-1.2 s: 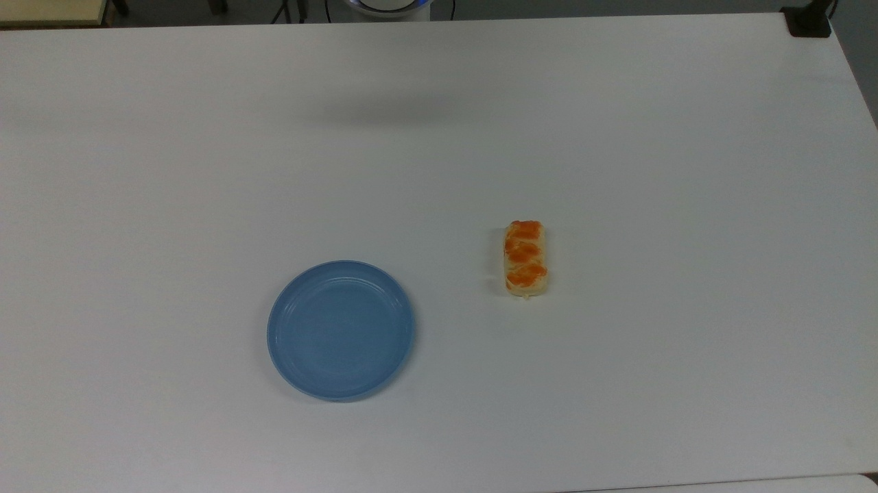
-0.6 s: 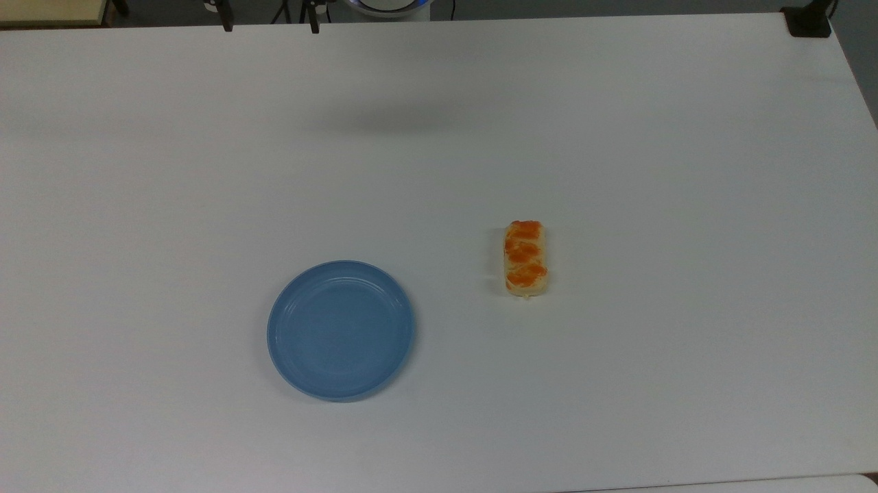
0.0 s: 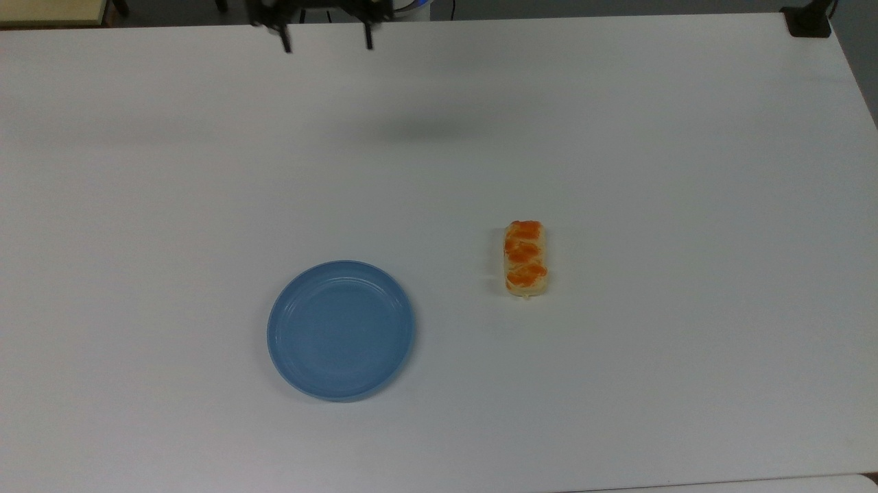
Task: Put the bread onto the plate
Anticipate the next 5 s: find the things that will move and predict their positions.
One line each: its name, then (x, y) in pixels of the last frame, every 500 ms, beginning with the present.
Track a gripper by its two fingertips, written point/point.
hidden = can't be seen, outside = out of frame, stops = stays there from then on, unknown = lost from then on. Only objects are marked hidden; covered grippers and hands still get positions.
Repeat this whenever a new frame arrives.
toasted bread roll: (525, 259) (525, 259) (525, 259) (525, 259) (527, 259) (501, 269) (414, 281) (336, 285) (328, 300) (330, 319) (327, 316)
gripper: (297, 52)/(371, 49) (414, 154)/(483, 152) (471, 220)/(533, 226) (499, 237)/(559, 245) (493, 245)/(552, 251) (511, 254)/(539, 258) (404, 272)/(426, 275) (315, 255)/(337, 256) (320, 288)/(342, 288) (309, 303)/(360, 305) (282, 283)/(349, 288)

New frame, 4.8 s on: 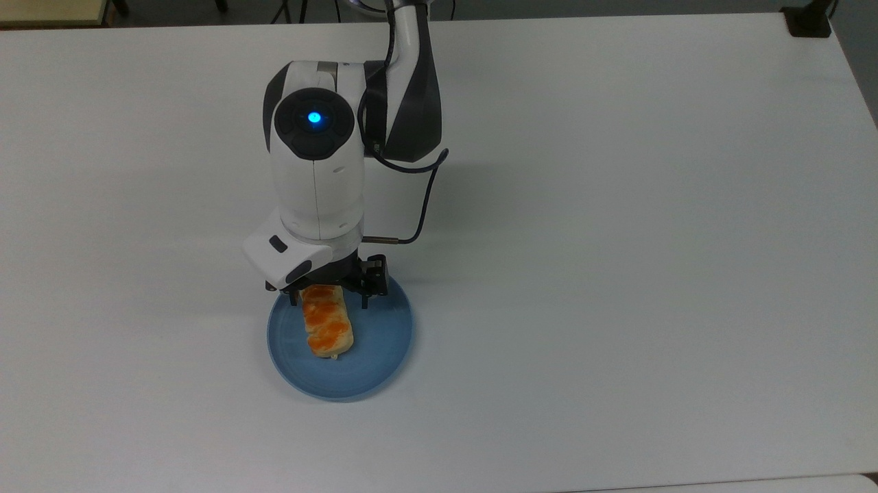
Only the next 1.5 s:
gripper: (297, 300)/(361, 304) (226, 145)/(301, 159) outside outside/(282, 2)

